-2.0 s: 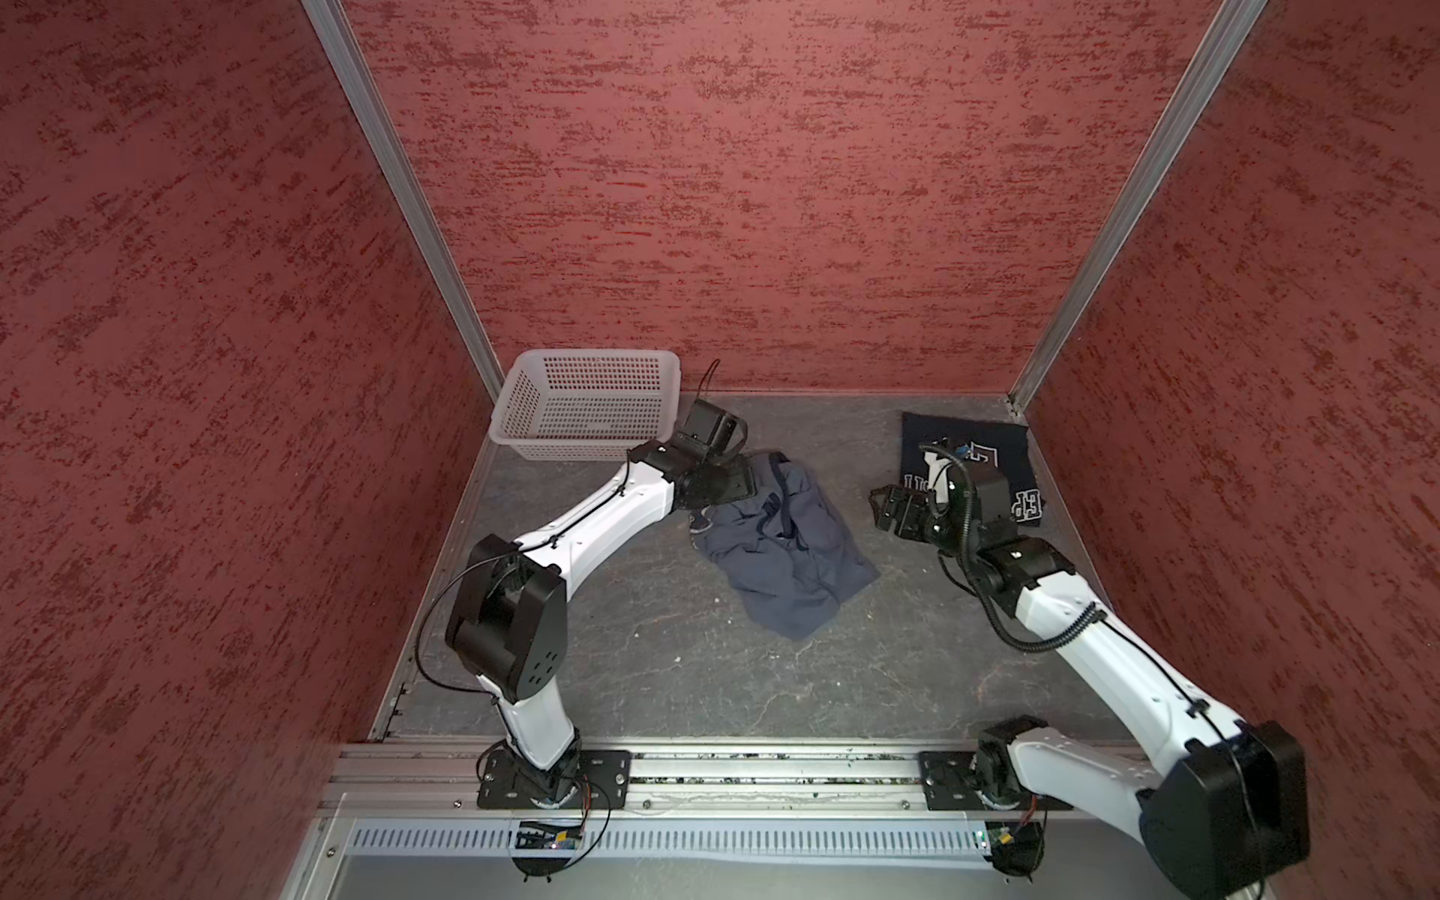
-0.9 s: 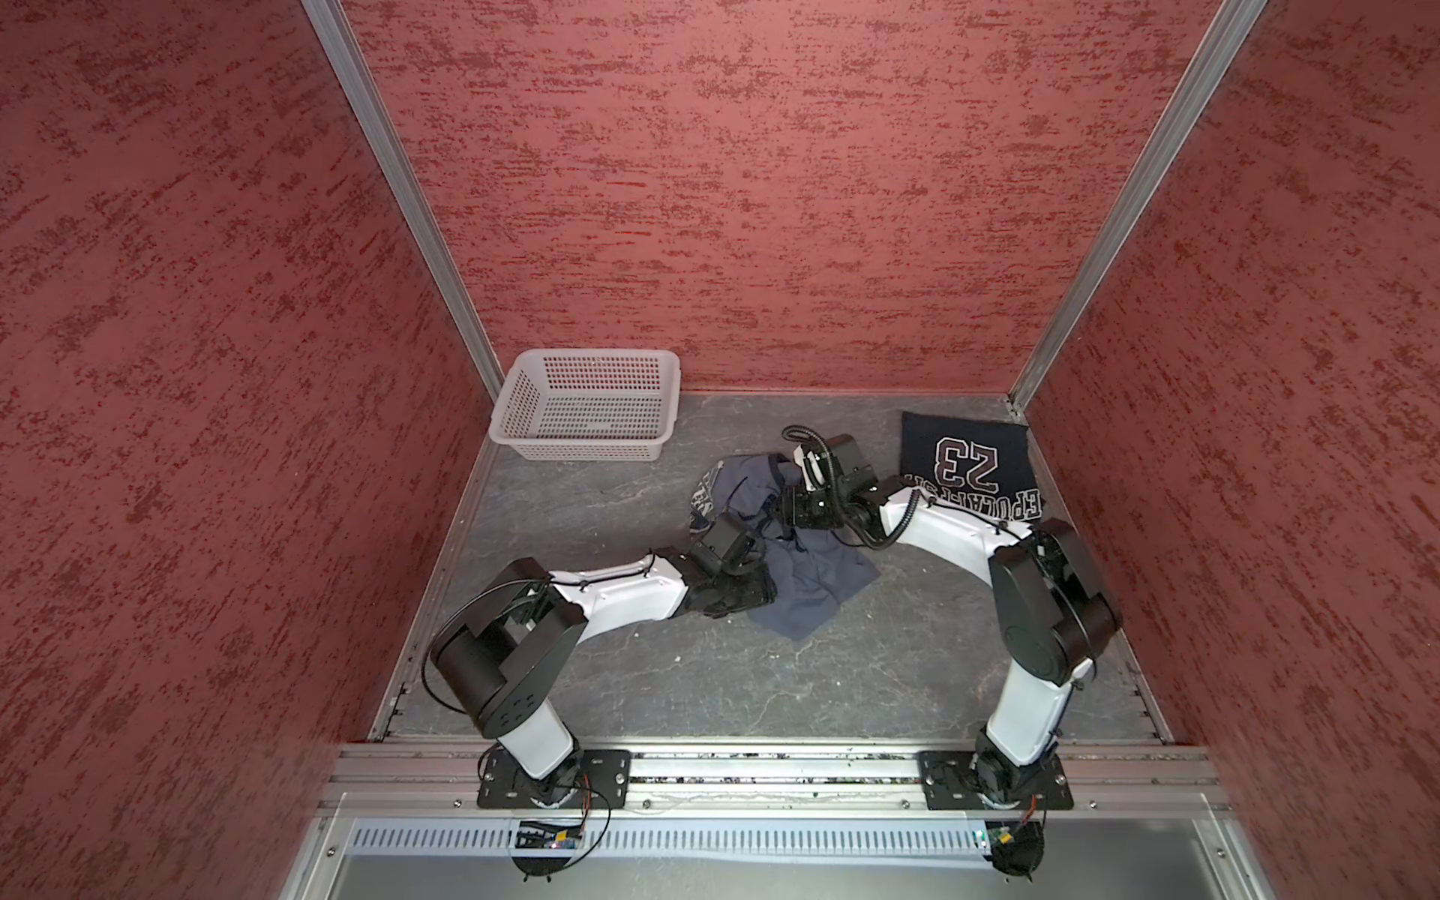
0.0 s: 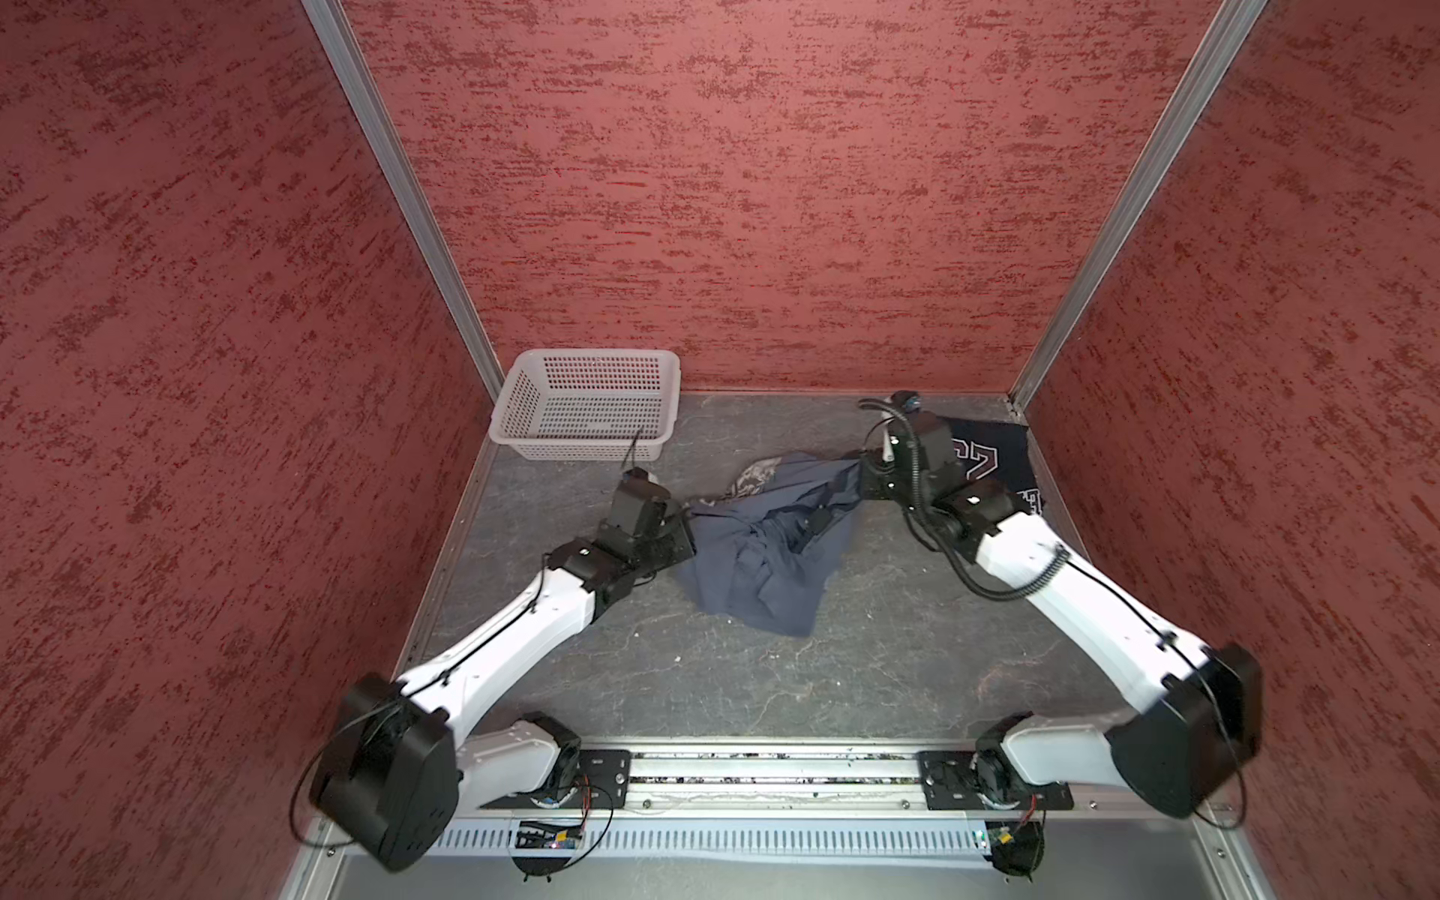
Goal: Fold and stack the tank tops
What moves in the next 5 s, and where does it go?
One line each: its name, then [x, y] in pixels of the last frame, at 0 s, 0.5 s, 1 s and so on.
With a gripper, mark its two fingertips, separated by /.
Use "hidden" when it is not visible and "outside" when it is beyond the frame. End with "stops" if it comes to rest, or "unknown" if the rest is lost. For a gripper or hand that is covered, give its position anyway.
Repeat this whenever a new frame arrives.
blue-grey tank top: [770, 540] [772, 565] [768, 571] [767, 571] [767, 571] [778, 573] [790, 574] stops
robot's left gripper: [690, 537]/[690, 537] [641, 516]/[641, 516] [648, 536]/[648, 536] [648, 538]/[648, 538] [644, 539]/[644, 539] [640, 529]/[640, 529] [707, 539]/[720, 539] [661, 596]/[687, 591] [667, 605]/[688, 600] [669, 605]/[687, 600] [680, 597]/[680, 597]
robot's right gripper: [869, 460]/[870, 460] [923, 492]/[924, 492] [890, 520]/[924, 527] [847, 540]/[874, 539] [856, 545]/[871, 545] [936, 500]/[938, 500] [976, 534]/[978, 535] stops

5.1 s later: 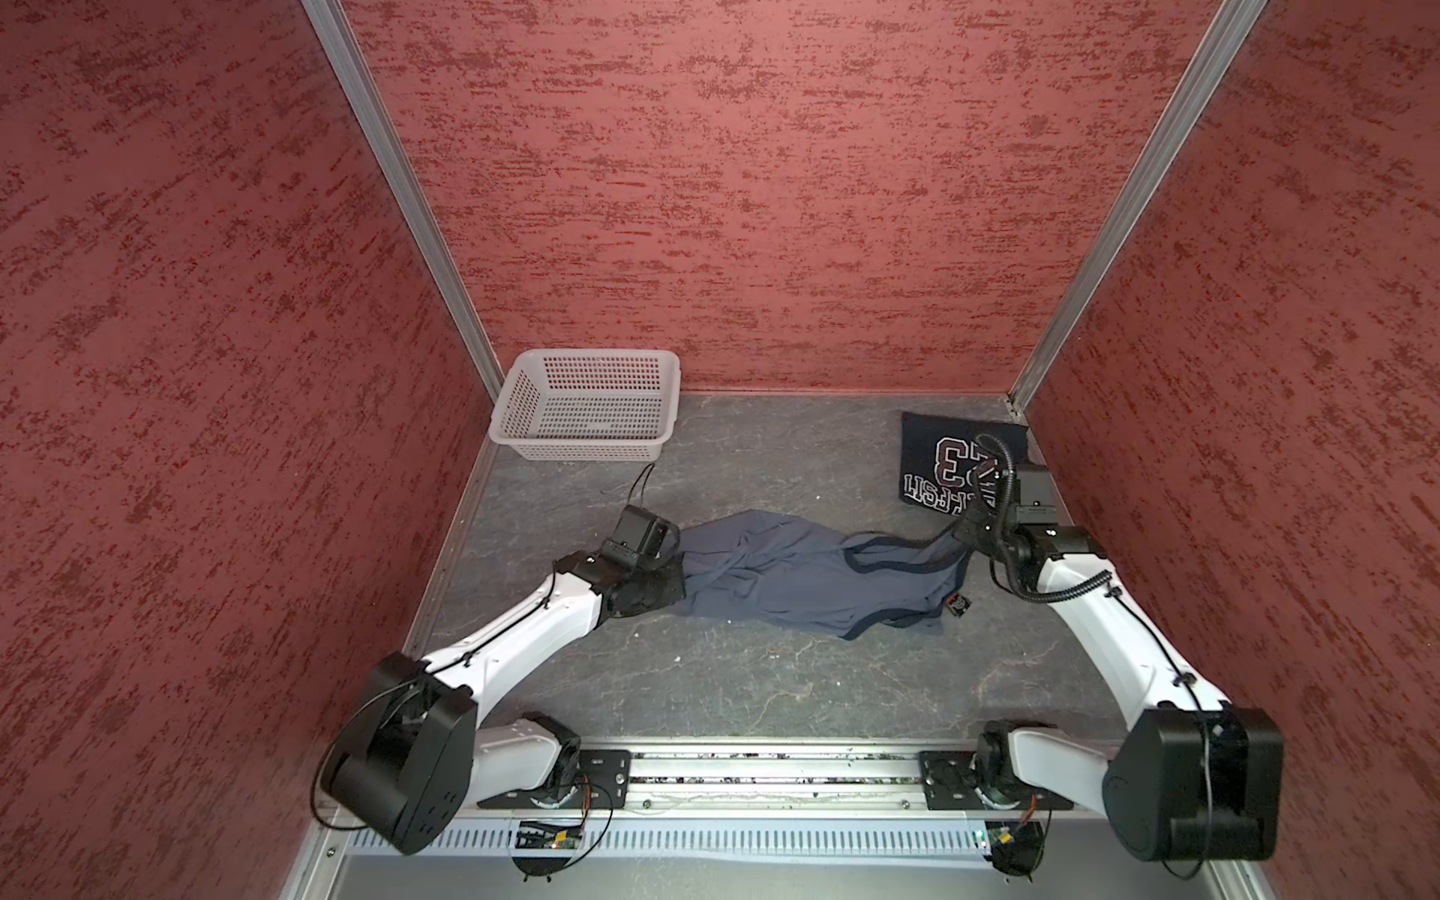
blue-grey tank top: [790, 571] [784, 554] [760, 591] [760, 589] [760, 589] [760, 589] [758, 554] [762, 535] [766, 584] [752, 653] [752, 659]
robot's left gripper: [676, 588]/[676, 588] [598, 472]/[598, 472] [633, 545]/[633, 545] [629, 533]/[629, 533] [628, 532]/[628, 532] [627, 531]/[628, 531] [597, 500]/[597, 500] [529, 477]/[529, 477] [556, 414]/[556, 414] [580, 488]/[604, 472] [630, 543]/[665, 528]
robot's right gripper: [973, 526]/[975, 527] [1009, 494]/[1010, 495] [954, 553]/[955, 554] [941, 522]/[974, 535] [828, 548]/[850, 556] [823, 568]/[834, 573] [877, 501]/[878, 501] [988, 442]/[989, 442] [940, 417]/[941, 417] [837, 485]/[865, 487] [881, 525]/[915, 532]

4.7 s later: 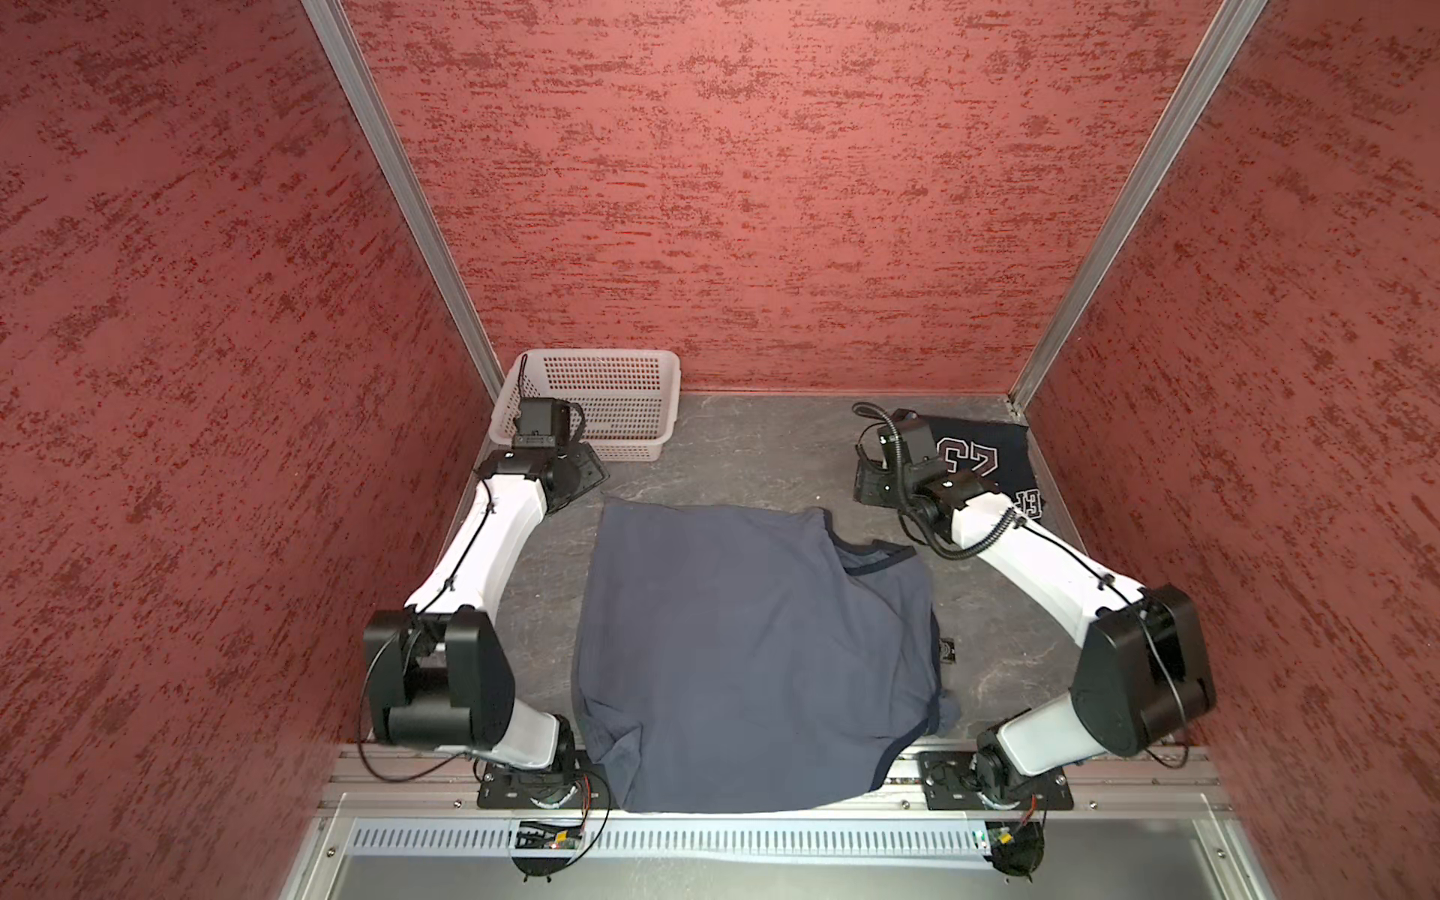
blue-grey tank top: [752, 659] [752, 659] [743, 624] [736, 596] [736, 596] [733, 592] [722, 569] stops
robot's left gripper: [562, 491]/[596, 470] [637, 598]/[669, 582] [624, 550]/[647, 531] [618, 541]/[650, 521] [617, 574]/[649, 553] [605, 568]/[634, 545] [601, 569]/[623, 550] [656, 544]/[696, 529] [819, 575]/[860, 592] [842, 579]/[852, 582] [813, 571]/[813, 571]
robot's right gripper: [856, 477]/[892, 482] [879, 575]/[907, 583] [861, 541]/[885, 550] [887, 551]/[919, 561] [891, 641]/[918, 652] [906, 635]/[909, 636] [928, 547]/[929, 548] [901, 563]/[902, 564] [881, 542]/[883, 543] stops

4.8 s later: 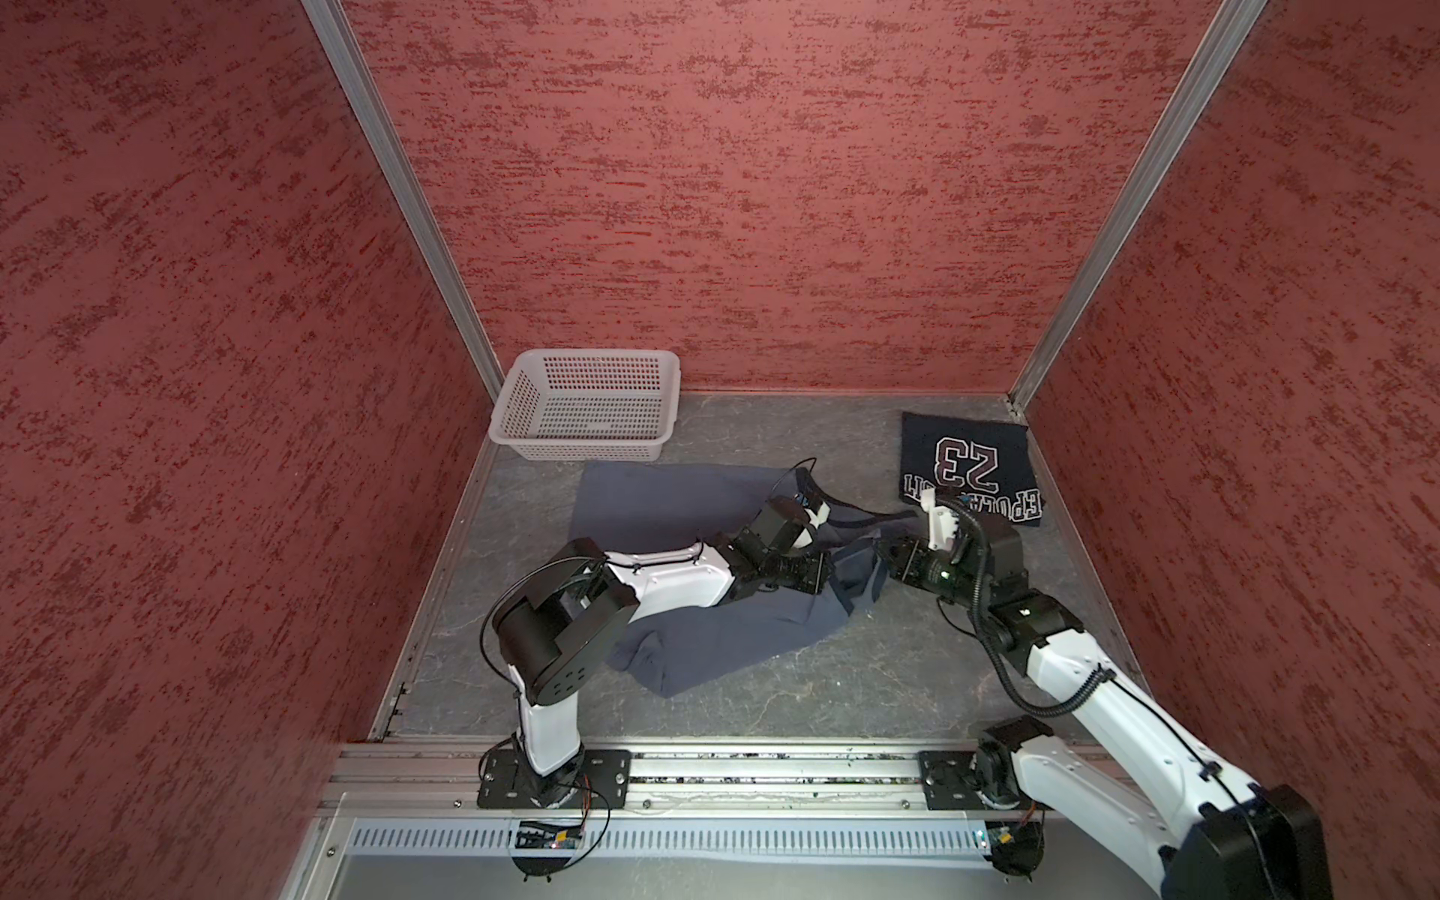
robot's left gripper: [834, 572]/[835, 572] [787, 564]/[787, 564] [806, 549]/[807, 549] [798, 549]/[800, 549] [787, 558]/[788, 558] [776, 559]/[778, 559] [774, 559]/[777, 559] [774, 558]/[777, 558] [774, 558]/[777, 558] [763, 560]/[781, 560] [660, 611]/[684, 600]
robot's right gripper: [872, 544]/[875, 545] [883, 537]/[887, 539] [909, 537]/[933, 546] [878, 564]/[897, 577] [866, 550]/[868, 551] [867, 537]/[878, 548] [856, 521]/[873, 524] [845, 548]/[866, 547] [853, 558]/[866, 557] [872, 563]/[872, 563] [935, 577]/[936, 577]

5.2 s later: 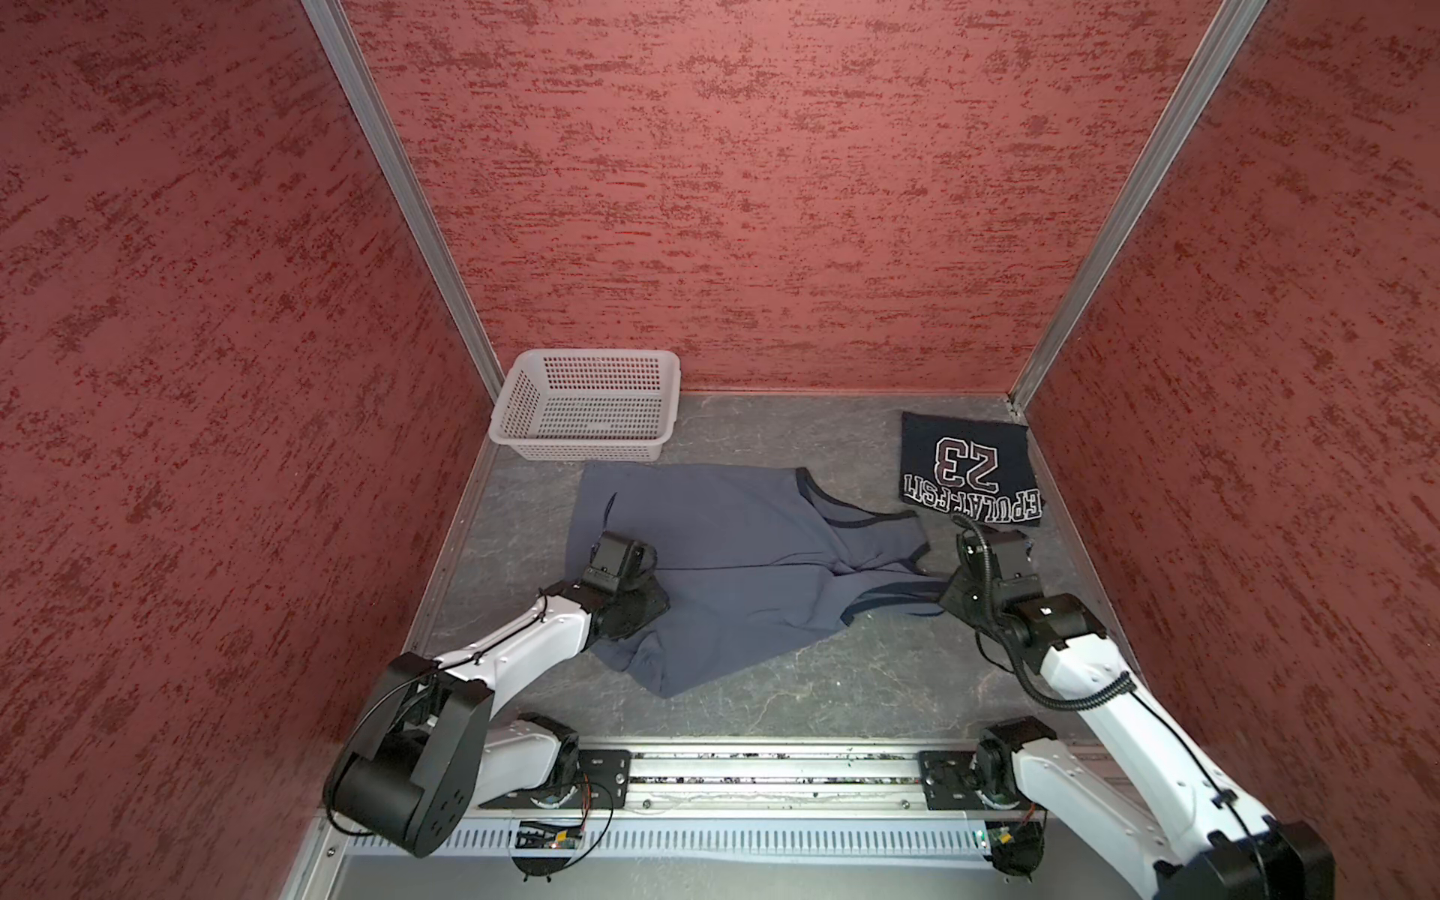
blue-grey tank top: [729, 569] [730, 568] [731, 567] [746, 560] [777, 547] [786, 534] [758, 494] [724, 418] [736, 504] [738, 532] [740, 553]
robot's left gripper: [646, 613]/[666, 600] [629, 595]/[652, 580] [615, 647]/[645, 634] [640, 638]/[647, 635] [543, 516]/[543, 516] [514, 507]/[514, 507] [478, 383]/[478, 383] [472, 325]/[472, 325] [510, 530]/[510, 530] [516, 611]/[516, 611] [535, 598]/[535, 596]
robot's right gripper: [959, 595]/[959, 595] [972, 594]/[973, 595] [968, 582]/[969, 582] [973, 577]/[973, 577] [1033, 519]/[1034, 520] [1054, 508]/[1055, 508] [1047, 411]/[1048, 411] [1039, 347]/[1040, 347] [959, 499]/[960, 499] [946, 599]/[947, 599] [943, 590]/[967, 611]

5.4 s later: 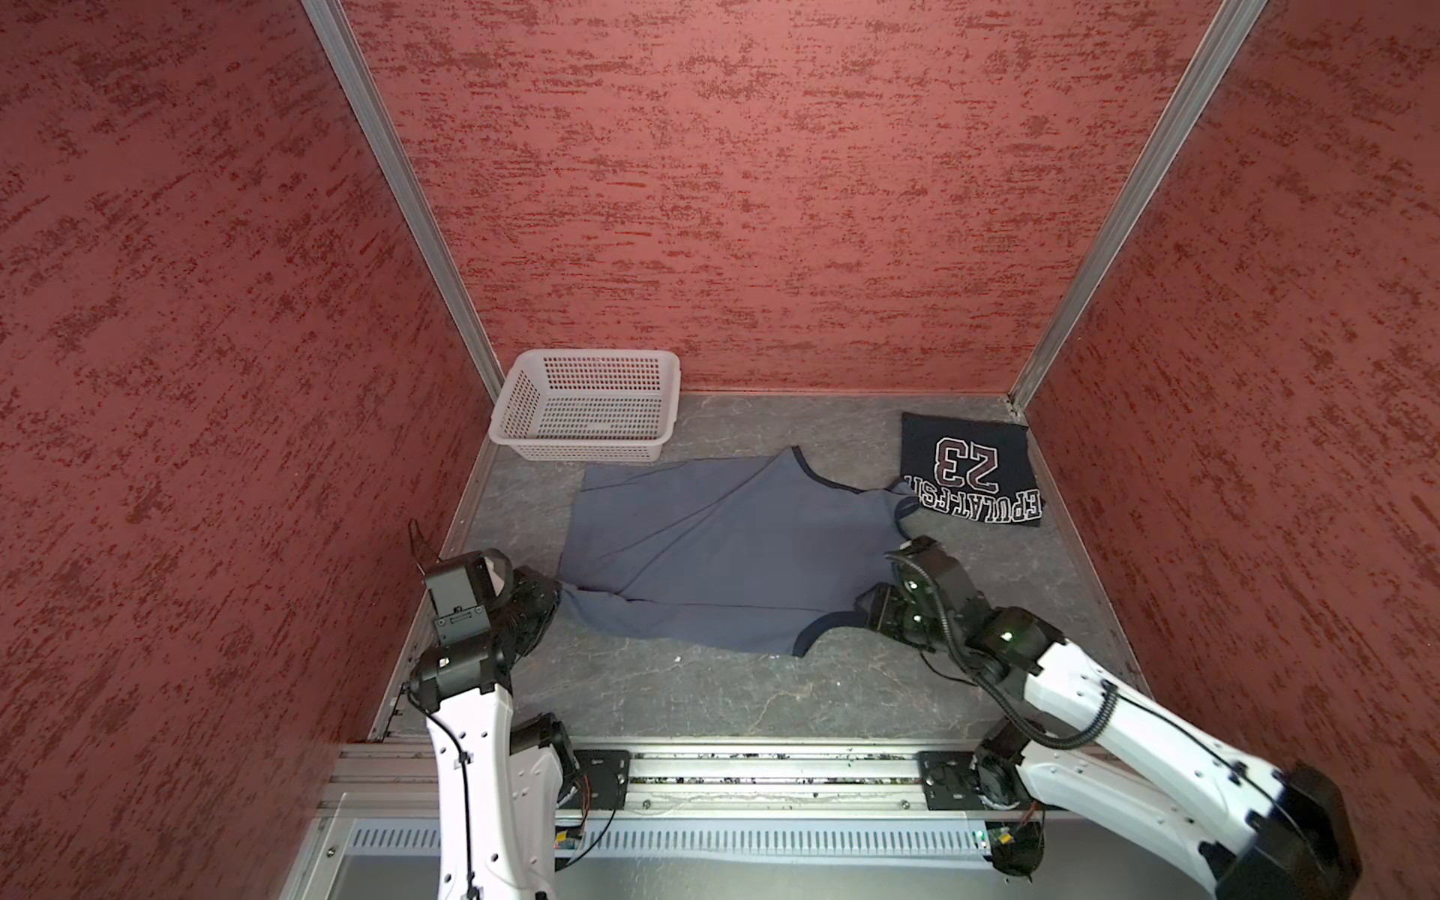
robot's left gripper: [559, 587]/[560, 584] [552, 591]/[553, 588] [551, 595]/[552, 592] [543, 602]/[547, 593] [561, 592]/[568, 582] [579, 595]/[593, 580] [575, 609]/[592, 592] [565, 583]/[583, 566] [575, 578]/[575, 578] [545, 570]/[545, 570] [557, 570]/[571, 556]
robot's right gripper: [858, 601]/[884, 611] [798, 638]/[819, 645] [788, 648]/[794, 649] [804, 630]/[805, 630] [828, 580]/[828, 580] [823, 582]/[823, 582] [822, 576]/[823, 576] [820, 576]/[821, 577] [819, 574]/[819, 574] [804, 544]/[805, 544] [809, 547]/[821, 549]

